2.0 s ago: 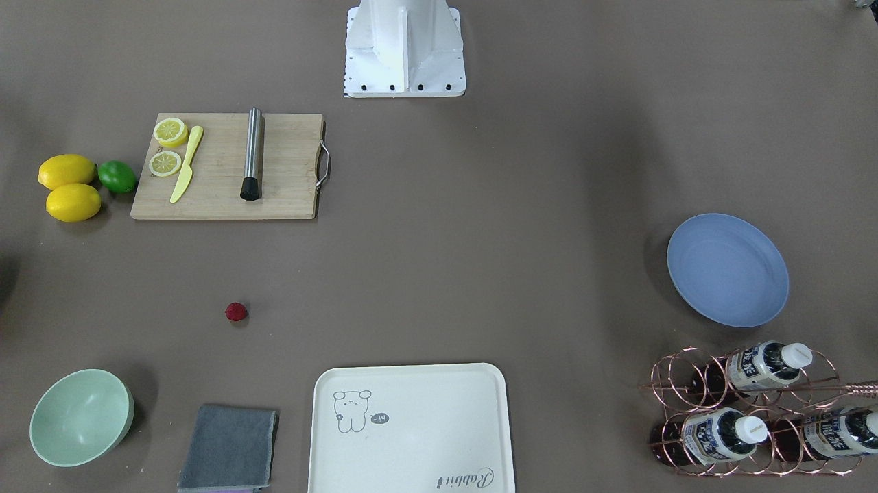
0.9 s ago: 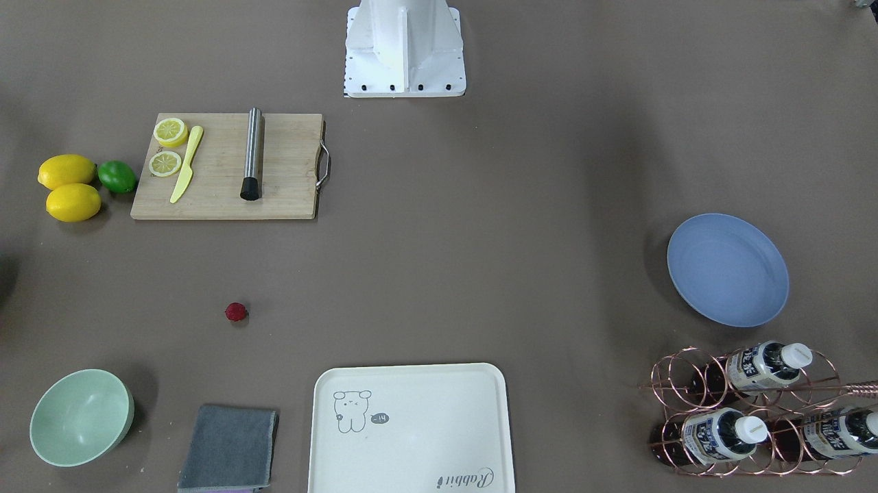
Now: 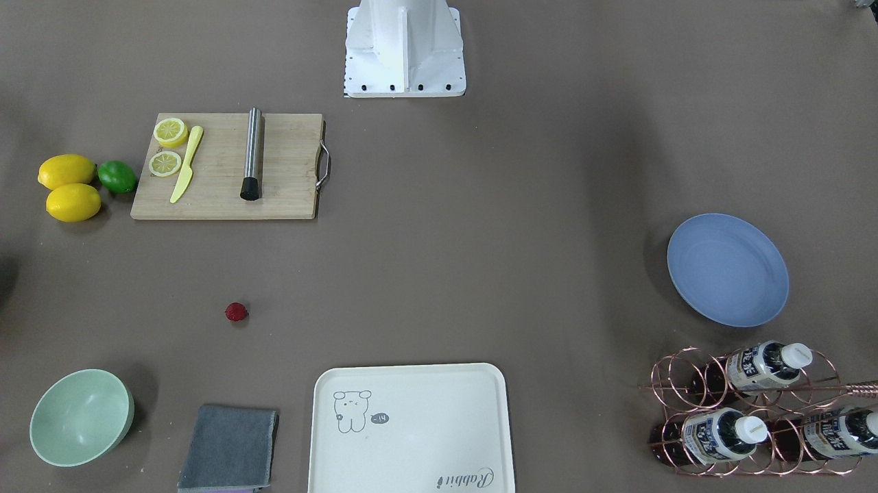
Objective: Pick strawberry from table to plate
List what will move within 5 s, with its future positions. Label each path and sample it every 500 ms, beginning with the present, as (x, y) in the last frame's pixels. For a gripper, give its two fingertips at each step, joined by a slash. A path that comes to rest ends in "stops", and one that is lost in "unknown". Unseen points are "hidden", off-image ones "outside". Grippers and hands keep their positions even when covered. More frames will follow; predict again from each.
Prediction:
robot's left gripper: outside outside outside outside outside outside outside outside outside outside/(851, 244) (844, 281)/(794, 266)

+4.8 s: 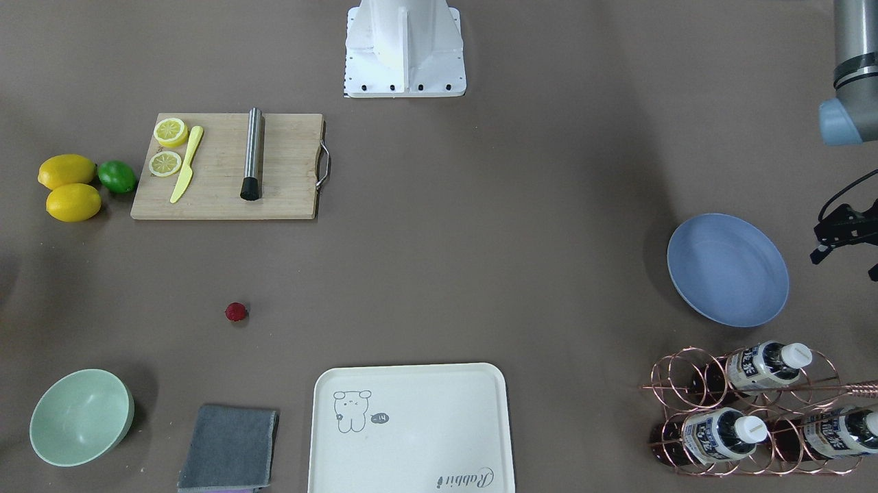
blue plate: (728, 270) (728, 270) (727, 270) (725, 270) (722, 270) (707, 264) (691, 259) (660, 251) (569, 230) (477, 213) (414, 205)
robot's left gripper: (870, 277)/(816, 261) (819, 282)/(772, 271) (805, 278)/(763, 271) (785, 278)/(774, 277) (783, 279)/(775, 278) (771, 277)/(770, 277) (754, 267)/(753, 267) (734, 256)/(734, 256) (654, 236)/(653, 236) (534, 218)/(534, 218) (471, 201)/(471, 201)
robot's right gripper: outside outside (4, 243)/outside (3, 244)/outside (1, 246)/outside outside outside outside (3, 247)/outside (12, 248)/outside (13, 250)/outside

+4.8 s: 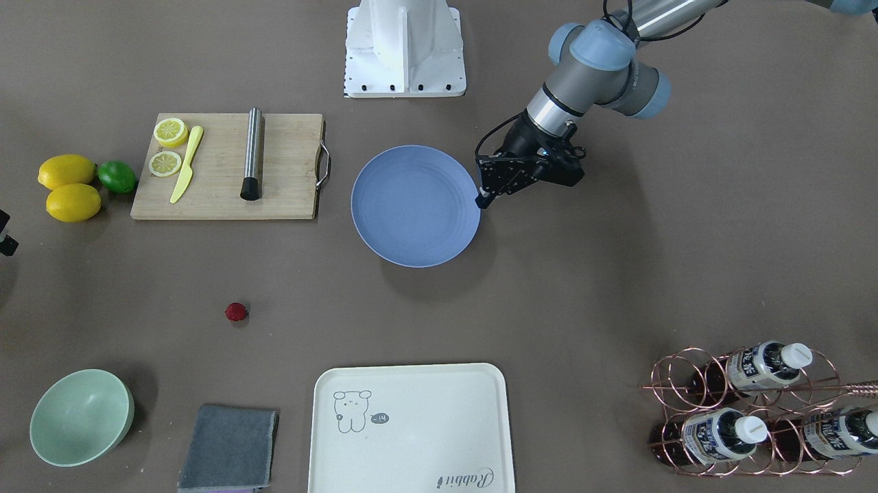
red strawberry: (236, 312) (236, 312) (236, 312) (236, 312) (236, 312) (236, 312) (236, 312) (246, 309) (259, 304) (272, 299) (322, 256)
robot's left gripper: (483, 206)/(482, 205) (467, 199)/(467, 199) (476, 199)/(459, 196) (525, 213)/(485, 207) (600, 226)/(552, 216) (668, 232)/(615, 221) (684, 236)/(630, 227) (687, 236)/(634, 226) (689, 237)/(636, 228) (698, 239)/(645, 231) (740, 240)/(684, 232)
robot's right gripper: (12, 250)/outside (23, 249)/outside (69, 249)/(9, 261) (166, 269)/(108, 280) (219, 282)/(164, 290) (234, 299)/(180, 307) (250, 304)/(198, 312) (249, 311)/(222, 314) (252, 320)/(233, 323) (279, 301)/(261, 305) (351, 235)/(333, 238)

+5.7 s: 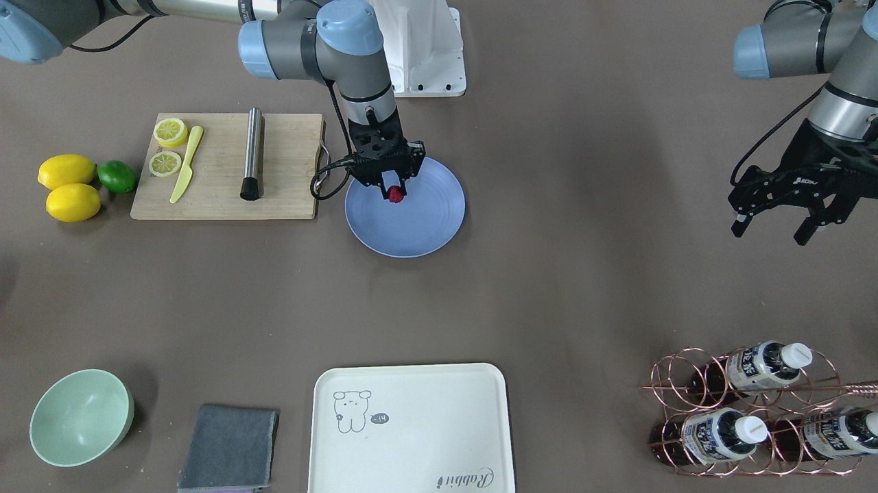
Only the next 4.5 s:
red strawberry: (395, 194) (401, 199) (405, 203) stops
robot's left gripper: (795, 242)/(736, 234) (802, 245)/(743, 237) (802, 248)/(743, 240) (803, 250)/(744, 242) (804, 250)/(744, 243) (829, 251)/(767, 242) outside/(818, 233) outside outside outside
robot's right gripper: (403, 195)/(387, 198) (409, 199)/(393, 202) (414, 205)/(398, 208) (416, 207)/(395, 211) (428, 195)/(381, 202) (380, 183)/(328, 184) (201, 224)/(136, 228) outside outside outside

